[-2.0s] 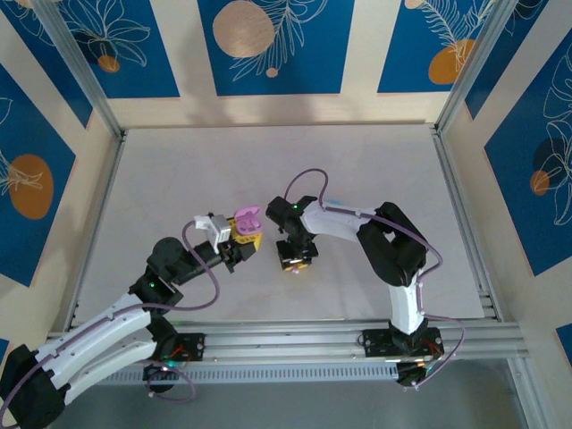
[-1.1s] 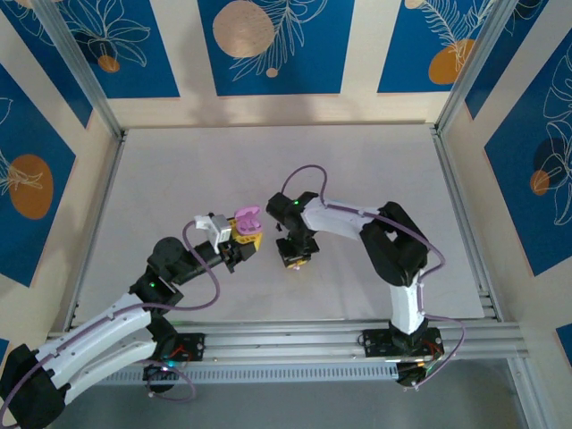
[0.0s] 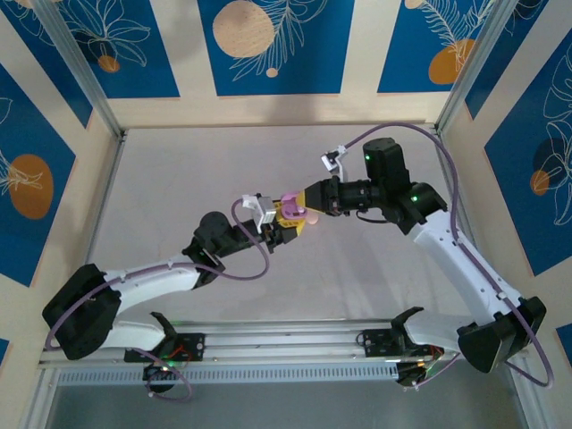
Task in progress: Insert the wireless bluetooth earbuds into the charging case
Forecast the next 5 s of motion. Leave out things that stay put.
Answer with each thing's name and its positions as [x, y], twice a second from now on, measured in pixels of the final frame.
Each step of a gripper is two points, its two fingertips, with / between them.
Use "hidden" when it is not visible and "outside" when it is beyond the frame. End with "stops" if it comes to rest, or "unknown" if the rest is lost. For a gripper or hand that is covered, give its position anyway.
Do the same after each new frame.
robot's right gripper: [297, 201]/[300, 203] [288, 204]/[292, 206] [285, 206]/[291, 206] [286, 206]/[291, 207] [286, 204]/[292, 205] [288, 204]/[294, 205] [289, 205]/[295, 206] [289, 207]/[294, 208] [293, 203]/[298, 203] [285, 203]/[290, 203] [294, 197]/[300, 197]

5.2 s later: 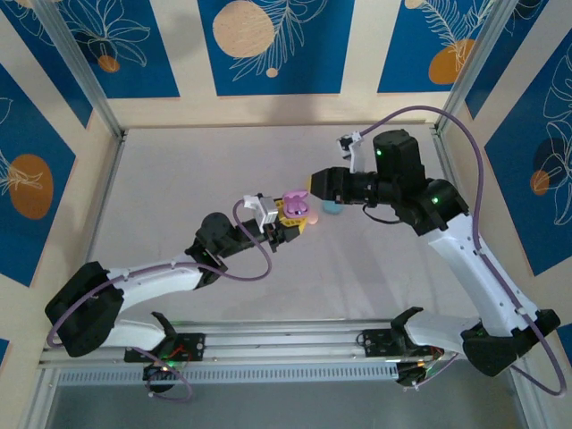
purple charging case: [296, 205] [297, 206] [296, 207] [295, 207] [297, 205] [300, 205] [305, 207] [299, 230] [297, 242] stops
robot's left gripper: [301, 206]/[306, 217] [302, 207]/[307, 218] [302, 207]/[307, 218] [304, 206]/[308, 217] [305, 204]/[310, 215] [302, 205]/[310, 223] [289, 200]/[303, 225] [255, 192]/[279, 215] [250, 193]/[278, 217] [249, 192]/[277, 216] [172, 196]/[207, 197]
robot's right gripper: [306, 184]/[315, 185] [292, 186]/[303, 190] [296, 209]/[303, 214] [298, 209]/[300, 215] [300, 207]/[301, 212] [302, 206]/[304, 210] [308, 201]/[310, 205] [299, 235]/[303, 240] [293, 241]/[298, 246] [309, 235]/[322, 243] [366, 201]/[388, 204]

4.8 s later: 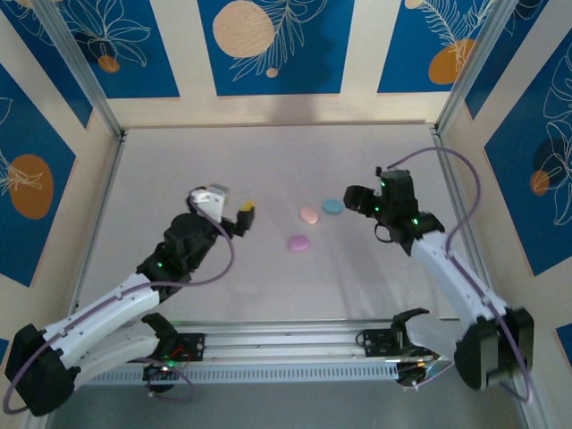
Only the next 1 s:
robot's left gripper: [214, 188]/[248, 200] [163, 217]/[196, 216] [169, 212]/[200, 214]
robot's right gripper: [351, 195]/[372, 200] [360, 204]/[380, 203] [359, 201]/[387, 200]

